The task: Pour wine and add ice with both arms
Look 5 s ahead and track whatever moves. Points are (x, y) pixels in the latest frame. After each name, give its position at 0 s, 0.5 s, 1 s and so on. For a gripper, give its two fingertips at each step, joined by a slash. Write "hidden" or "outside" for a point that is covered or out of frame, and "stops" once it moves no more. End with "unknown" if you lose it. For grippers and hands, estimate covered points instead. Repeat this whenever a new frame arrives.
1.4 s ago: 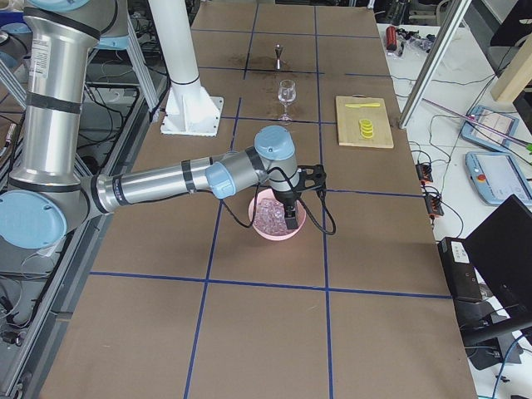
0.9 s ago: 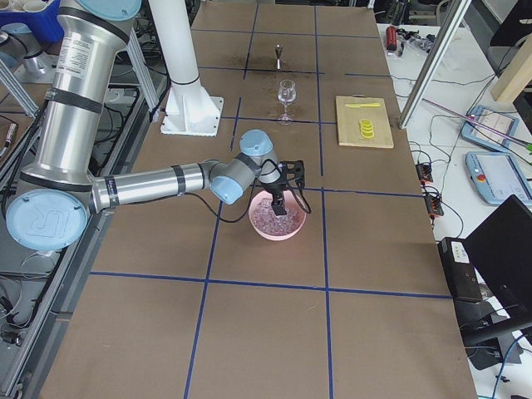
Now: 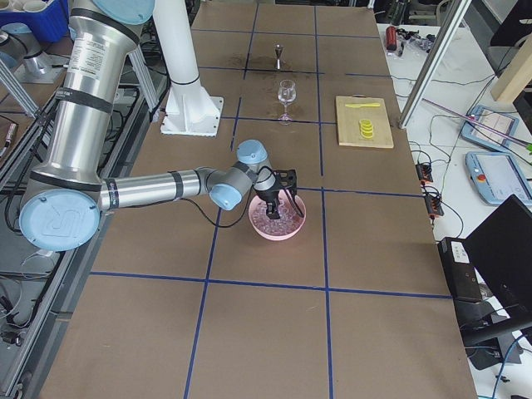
clear ice cube: (273, 220) (273, 220) (273, 220) (273, 220) (274, 220) (276, 219) (277, 215) (277, 212) (283, 192) (288, 169) (288, 137)
robot's right gripper: (277, 207)/(277, 220) (276, 211)/(276, 223) (275, 211)/(275, 222) (276, 212)/(276, 221) (278, 211)/(278, 221) (278, 211)/(279, 221) (279, 211)/(279, 220) (280, 209)/(280, 215) (284, 184)/(284, 191) (298, 153)/(299, 159) (304, 115)/(304, 120)

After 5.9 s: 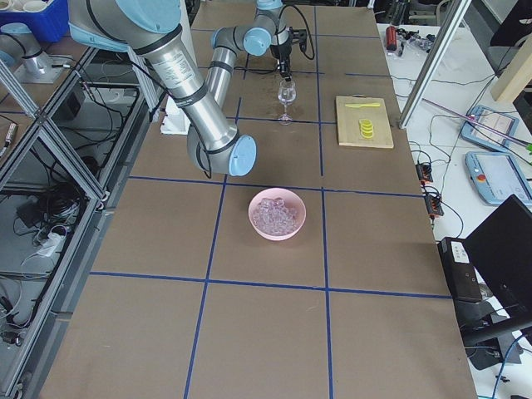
clear ice cube: (288, 80) (287, 81) (287, 82) (287, 83) (287, 86) (287, 90) (287, 95) hidden hidden (287, 97) (287, 97)
robot's right gripper: (288, 79)/(288, 83) (289, 73)/(289, 77) (288, 80)/(288, 84) (288, 80)/(288, 85) (289, 73)/(287, 85) (295, 76)/(295, 90) (308, 100)/(313, 115) (311, 153)/(321, 170) (299, 208)/(311, 228) (272, 252)/(279, 278) (268, 267)/(274, 296)

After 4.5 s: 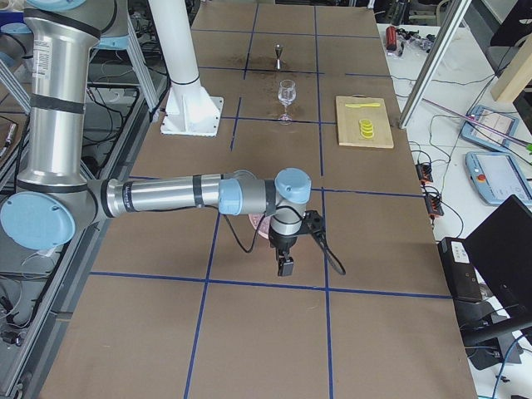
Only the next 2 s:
robot's right gripper: (274, 248)/(282, 273) (268, 268)/(274, 297) (263, 254)/(267, 282) (261, 258)/(264, 286) (260, 258)/(263, 286)

